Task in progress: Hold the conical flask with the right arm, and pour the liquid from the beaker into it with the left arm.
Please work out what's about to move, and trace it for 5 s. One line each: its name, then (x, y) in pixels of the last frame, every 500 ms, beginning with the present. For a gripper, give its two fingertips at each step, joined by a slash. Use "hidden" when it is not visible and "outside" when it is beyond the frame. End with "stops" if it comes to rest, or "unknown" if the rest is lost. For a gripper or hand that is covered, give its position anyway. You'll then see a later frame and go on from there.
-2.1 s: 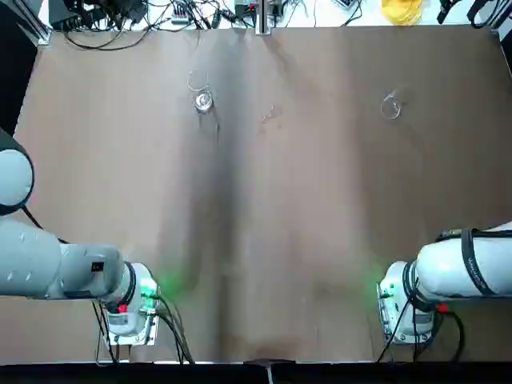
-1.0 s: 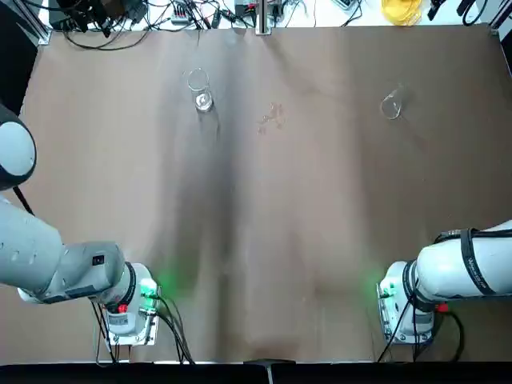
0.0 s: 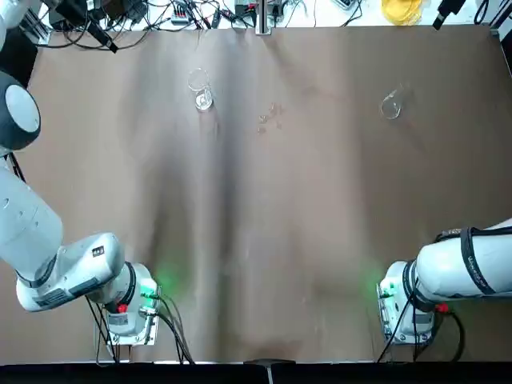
clear glass beaker: (201, 90) (201, 90) (201, 90) (201, 90) (201, 90) (201, 90) (203, 89) (205, 89) (205, 88) (205, 87) (207, 77)
clear glass conical flask: (394, 103) (394, 103) (394, 103) (394, 103) (394, 103) (394, 103) (394, 103) (394, 103) (392, 103) (389, 104) (383, 103)
left gripper: (116, 49)/(114, 52) (133, 45)/(133, 58) (153, 49)/(154, 68) (170, 61)/(172, 83) (186, 76)/(187, 98) (194, 78)/(195, 100) (200, 79)/(199, 101) (204, 80)/(204, 102) (206, 78)/(206, 100) (208, 76)/(208, 98) (209, 67)/(209, 88)
right gripper: (434, 26)/(438, 30) (438, 31)/(438, 44) (432, 45)/(435, 63) (421, 59)/(426, 80) (410, 70)/(414, 94) (405, 79)/(409, 103) (403, 82)/(405, 103) (401, 83)/(402, 101) (398, 84)/(399, 99) (395, 84)/(396, 97) (386, 83)/(388, 94)

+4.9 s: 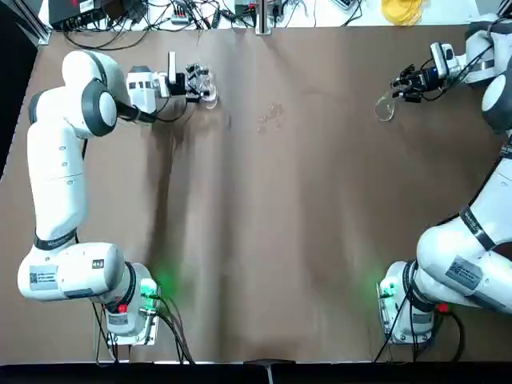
clear glass beaker: (206, 85) (210, 57) (222, 54) (232, 50) (235, 53) (237, 56) (237, 60) (236, 61) stops
clear glass conical flask: (388, 104) (369, 99) (341, 91) (310, 94) (292, 95) (278, 96) (266, 100) (261, 102) (259, 103) stops
left gripper: (208, 72)/(209, 94) (211, 53)/(212, 74) (222, 48)/(222, 70) (228, 43)/(230, 66) (231, 45)/(233, 69) (234, 48)/(233, 72) (234, 51)/(233, 75) (234, 53)/(231, 77) stops
right gripper: (391, 85)/(393, 95) (373, 79)/(374, 89) (345, 69)/(346, 79) (311, 71)/(310, 81) (291, 71)/(290, 81) (276, 71)/(273, 80) (263, 74)/(259, 83) (258, 77)/(254, 85) (255, 78)/(251, 86) stops

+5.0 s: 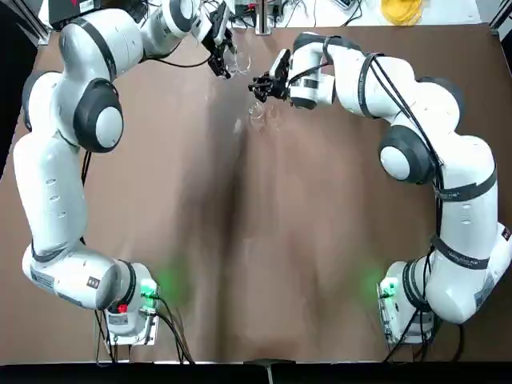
left gripper: (235, 52)/(230, 78) (237, 56)/(230, 80) (237, 58)/(230, 83) stops

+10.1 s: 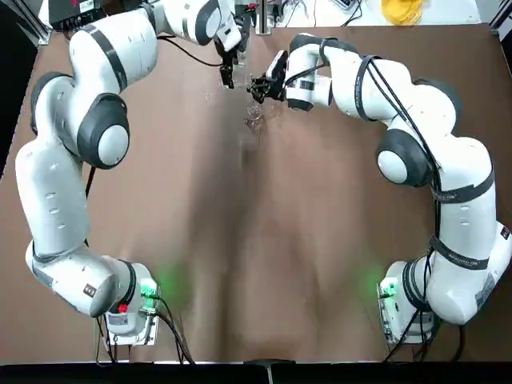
clear glass beaker: (241, 75) (242, 59) (216, 42) (201, 47) (191, 59) (181, 71) (182, 87) (182, 89) (178, 88) (165, 85) (161, 86)
clear glass conical flask: (254, 106) (254, 106) (260, 98) (273, 92) (287, 86) (300, 81) (309, 90) (333, 101) (369, 101) (389, 104) (396, 111)
left gripper: (238, 64)/(232, 89) (238, 51)/(235, 75) (217, 31)/(216, 54) (204, 35)/(203, 59) (194, 48)/(192, 72) (184, 62)/(182, 86) (184, 76)/(183, 100) (184, 78)/(182, 102) (180, 78)/(178, 102) (166, 74)/(164, 98) (159, 69)/(157, 93)
right gripper: (252, 80)/(247, 89) (251, 80)/(246, 89) (258, 72)/(253, 80) (271, 66)/(266, 73) (286, 60)/(281, 68) (300, 56)/(296, 63) (308, 65)/(304, 74) (332, 78)/(329, 87) (370, 78)/(369, 89) (393, 81)/(393, 92) (399, 89)/(399, 100)

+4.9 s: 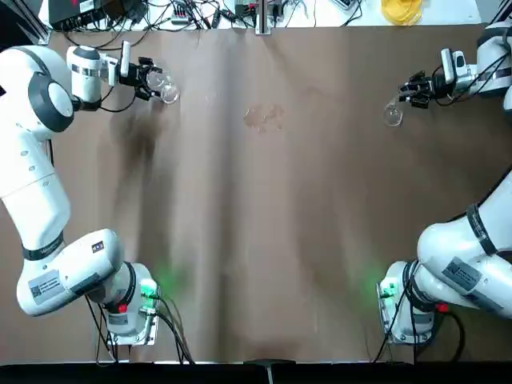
clear glass beaker: (164, 86) (153, 86) (150, 87) (147, 88) stops
left gripper: (162, 70)/(160, 94) (151, 65)/(149, 88) (148, 70)/(146, 92) (145, 75)/(143, 97) (146, 82)/(144, 103) (142, 82)/(141, 103) (138, 83)/(137, 105) (134, 67)/(133, 83) (130, 51)/(128, 61) (126, 37)/(122, 42) (120, 28)/(105, 34)
right gripper: (399, 89)/(399, 99) (400, 91)/(400, 101) (410, 83)/(410, 99) (422, 74)/(422, 95) (417, 58)/(419, 73) (408, 43)/(408, 52) (401, 30)/(402, 35) (405, 20)/(407, 24) (409, 9)/(412, 13) (412, 3)/(418, 7) (413, 16)/(433, 17)

